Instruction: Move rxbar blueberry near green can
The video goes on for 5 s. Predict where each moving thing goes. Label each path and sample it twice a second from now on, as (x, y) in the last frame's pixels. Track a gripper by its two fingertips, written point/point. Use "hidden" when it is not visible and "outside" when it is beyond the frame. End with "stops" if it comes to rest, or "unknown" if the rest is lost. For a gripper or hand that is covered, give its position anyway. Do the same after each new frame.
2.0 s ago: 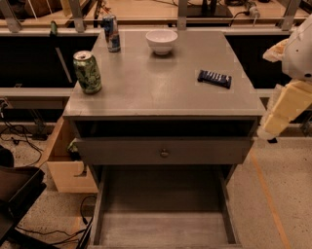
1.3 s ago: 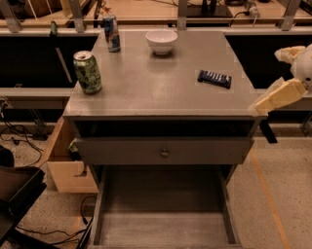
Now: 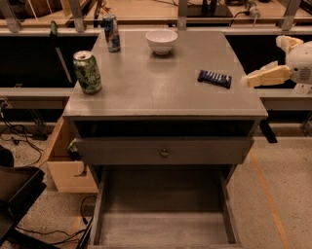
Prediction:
robot gripper with yellow fingers: (243, 82)/(278, 40) (231, 85)/(259, 48) (221, 85)/(244, 52) (215, 85)/(234, 55) (214, 87)/(232, 59) (214, 91)/(229, 64) (212, 92)/(227, 66) (211, 89)/(226, 66) (210, 84)/(224, 67) (212, 79)/(221, 67) (212, 78)/(219, 67)

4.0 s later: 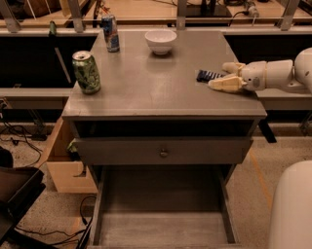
robot gripper with yellow fingers: (210, 84)/(224, 67) (212, 79)/(221, 67) (212, 78)/(219, 67) (212, 77)/(218, 67) (212, 77)/(218, 67) (212, 77)/(218, 67) (212, 77)/(218, 67) (212, 77)/(218, 67) (211, 78)/(217, 67) (210, 80)/(217, 67) (208, 86)/(219, 66)

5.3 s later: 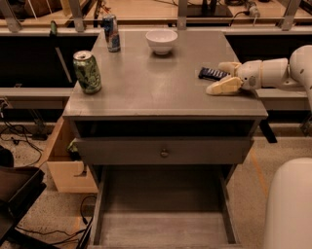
dark blue RXBAR snack bar: (215, 75) (214, 75) (213, 75) (212, 76) (212, 76) (212, 76) (212, 76) (211, 76) (209, 74) (195, 54) (186, 45)
robot gripper with yellow fingers: (208, 90)/(219, 66) (205, 87)/(218, 66) (205, 83)/(216, 66) (205, 81)/(215, 67) (205, 80)/(214, 67) (206, 79)/(214, 67) (206, 78)/(214, 67) (206, 78)/(213, 67) (205, 77)/(210, 68) (188, 58)/(196, 44) (179, 50)/(187, 34)

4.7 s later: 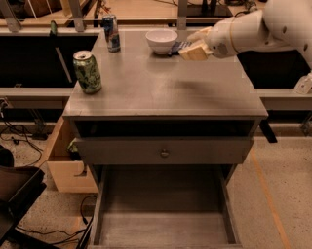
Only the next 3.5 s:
dark blue RXBAR snack bar: (188, 49) (185, 43) (179, 47) (155, 57) (140, 66) (130, 74) (125, 79) (124, 87)
robot gripper with yellow fingers: (180, 53)/(189, 38) (179, 48)/(187, 32) (173, 51)/(180, 35) (149, 60)/(157, 46) (135, 70)/(142, 56) (125, 79)/(131, 66) (120, 83)/(126, 71) (117, 88)/(125, 71)

